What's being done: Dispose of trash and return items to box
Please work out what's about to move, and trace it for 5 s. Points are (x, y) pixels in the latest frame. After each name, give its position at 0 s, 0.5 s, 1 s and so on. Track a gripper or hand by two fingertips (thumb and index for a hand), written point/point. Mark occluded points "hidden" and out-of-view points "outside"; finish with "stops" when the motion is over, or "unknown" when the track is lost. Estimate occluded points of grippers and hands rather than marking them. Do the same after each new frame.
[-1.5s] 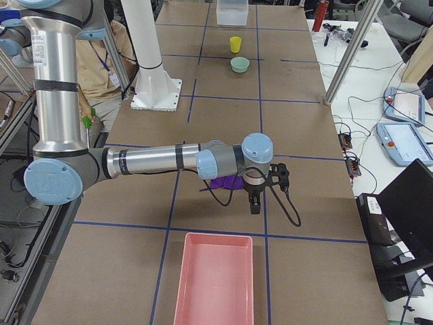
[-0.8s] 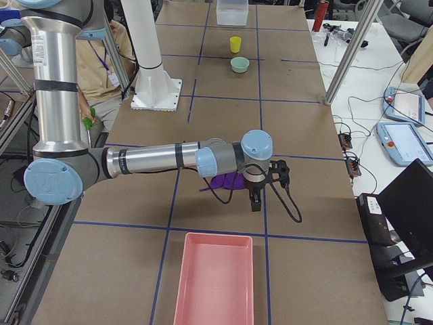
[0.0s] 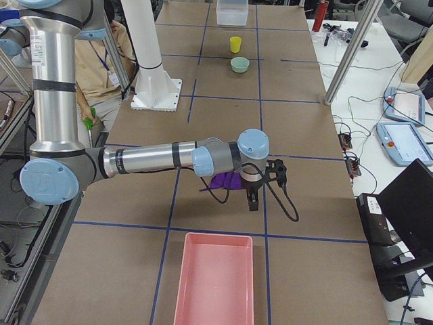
yellow cup: (235, 45) (235, 45) (235, 45) (235, 45) (235, 45) (236, 43) (238, 33) hidden hidden hidden (235, 12)
hand on the right: outside outside outside outside outside (88, 45)/(83, 42) (90, 46)/(85, 43) (93, 76)/(90, 77) (96, 112)/(96, 120) (97, 117)/(97, 125) (97, 116)/(97, 124)
robot's left gripper: outside outside/(252, 5) (245, 21)/(243, 26) (238, 31)/(237, 36) (235, 36)/(234, 42) (234, 40)/(234, 42) (237, 33)/(237, 33) (250, 4)/(250, 4) outside (238, 0)/(238, 0) (236, 11)/(236, 12)
robot's right gripper: (250, 186)/(253, 208) (249, 182)/(253, 204) (250, 181)/(254, 202) (249, 182)/(253, 203) (249, 182)/(252, 204) (248, 180)/(251, 201) (249, 173)/(253, 195) (245, 163)/(248, 183) (242, 159)/(243, 179) stops

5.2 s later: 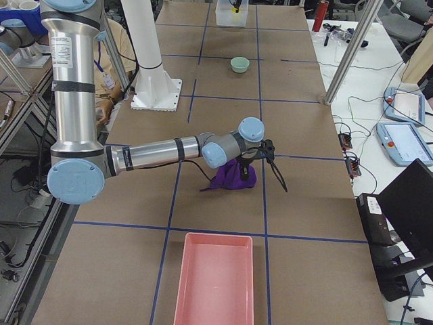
pale green bowl: (239, 64) (239, 64) (239, 64) (239, 64) (239, 64) (239, 65) (239, 65) (242, 60) (252, 41) (262, 23) hidden
purple cloth: (233, 175) (233, 175) (233, 175) (233, 175) (235, 170) (242, 176) (251, 184) (252, 199) (228, 235) (205, 271) (202, 284)
hand on the right: (97, 115)/(97, 124) (100, 116)/(101, 124) (101, 116)/(103, 123) outside (107, 112)/(108, 118) (103, 110)/(106, 118) (99, 109)/(104, 118) (95, 108)/(102, 118) stops
robot's left gripper: (237, 11)/(237, 12) (240, 8)/(238, 11) outside (252, 11)/(251, 16) (241, 36)/(241, 42) (239, 50)/(239, 56) (238, 59)/(238, 64) (238, 62)/(238, 62) (248, 50)/(247, 50) (264, 21)/(264, 22) outside
robot's right gripper: (241, 159)/(243, 178) (240, 159)/(242, 178) (235, 155)/(234, 173) (233, 155)/(231, 170) (236, 160)/(235, 162) (252, 153)/(252, 154) (261, 163)/(261, 164) (253, 183)/(253, 184) (218, 230)/(218, 231) (198, 267)/(198, 268) (209, 265)/(208, 280)

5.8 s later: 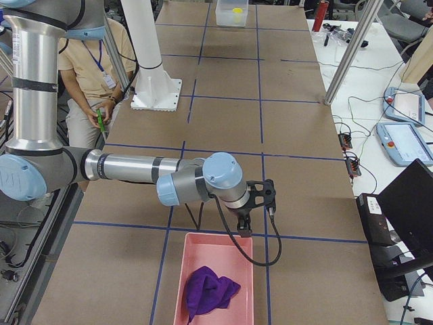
robot's left gripper: outside outside outside outside outside outside outside (254, 0)/(253, 6) (253, 0)/(250, 6) outside/(244, 2) outside/(245, 0)
robot's right gripper: (248, 206)/(249, 233) (252, 190)/(253, 215) (253, 190)/(253, 215) (253, 190)/(253, 215) (253, 190)/(254, 215) (257, 187)/(258, 212) (261, 171)/(263, 194) (257, 160)/(258, 182) (252, 167)/(252, 188) (249, 172)/(252, 193) (249, 180)/(253, 202)

